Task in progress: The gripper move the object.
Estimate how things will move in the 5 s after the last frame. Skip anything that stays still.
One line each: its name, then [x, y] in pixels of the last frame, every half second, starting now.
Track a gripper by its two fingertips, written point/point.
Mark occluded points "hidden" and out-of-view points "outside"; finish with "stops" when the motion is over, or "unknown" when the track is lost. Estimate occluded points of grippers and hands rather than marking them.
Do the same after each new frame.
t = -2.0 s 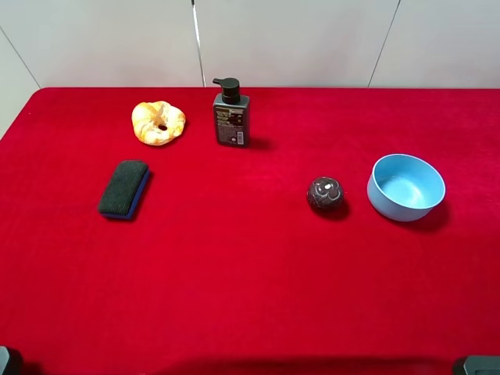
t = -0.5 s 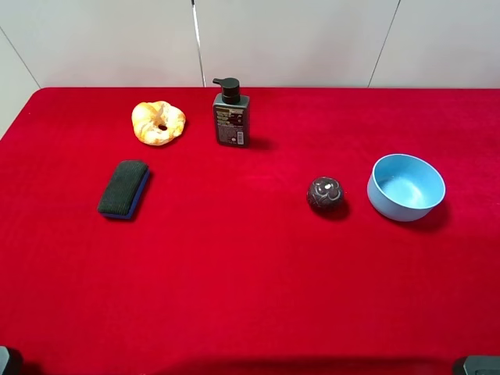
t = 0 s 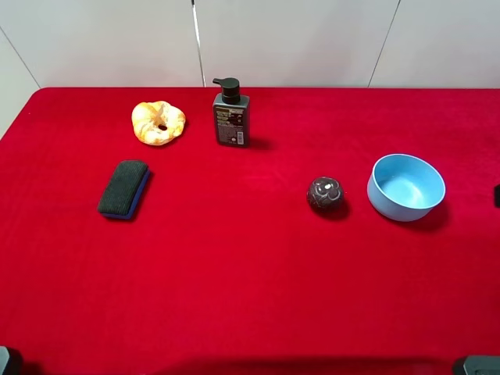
light blue bowl: [406, 187] [406, 187] [406, 187] [406, 187] [406, 187] [406, 187] [405, 186] [404, 184] [405, 184] [420, 168] [438, 155]
black robot gripper: [496, 206]/[498, 206] [461, 189]/[498, 190] [429, 178]/[494, 178] [409, 182]/[472, 183] [409, 189]/[470, 192] [402, 198]/[459, 201] [411, 197]/[448, 199] [421, 196]/[438, 198] [427, 198]/[432, 198] [443, 183]/[448, 183] [463, 171]/[468, 173]

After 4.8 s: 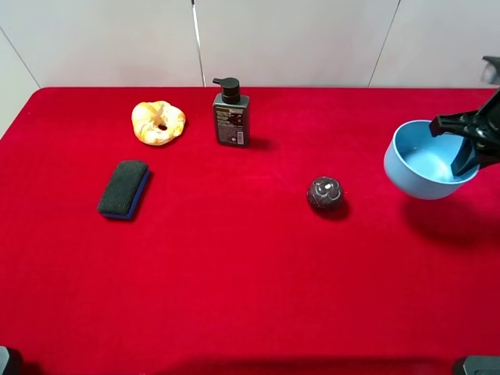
light blue bowl: [431, 159] [446, 149] [392, 173] [341, 193] [312, 185] [254, 174] [218, 168] [183, 175] [162, 187] [164, 188] [166, 191]
black robot gripper: [455, 175]/[460, 176] [472, 167]/[478, 169] [418, 184]/[424, 185] [368, 200]/[375, 199] [341, 191]/[348, 190] [285, 174]/[291, 172] [249, 166]/[255, 163] [215, 172]/[219, 169] [194, 182]/[198, 179] [193, 184]/[198, 181] [194, 187]/[198, 183]

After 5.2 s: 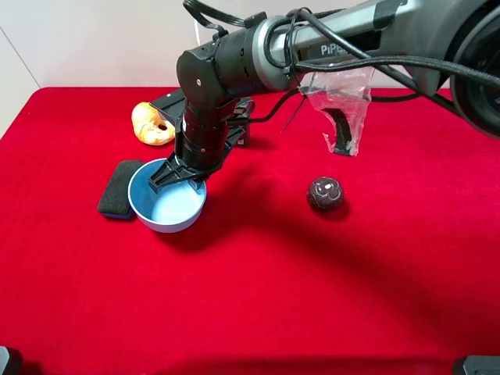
black robot gripper: [195, 190]/[200, 187] [181, 200]/[215, 177] [177, 187]/[218, 159] [172, 176]/[223, 141] [173, 167]/[231, 131] [209, 144]/[273, 98] [256, 90]/[336, 32] [327, 95]/[439, 28] outside outside outside

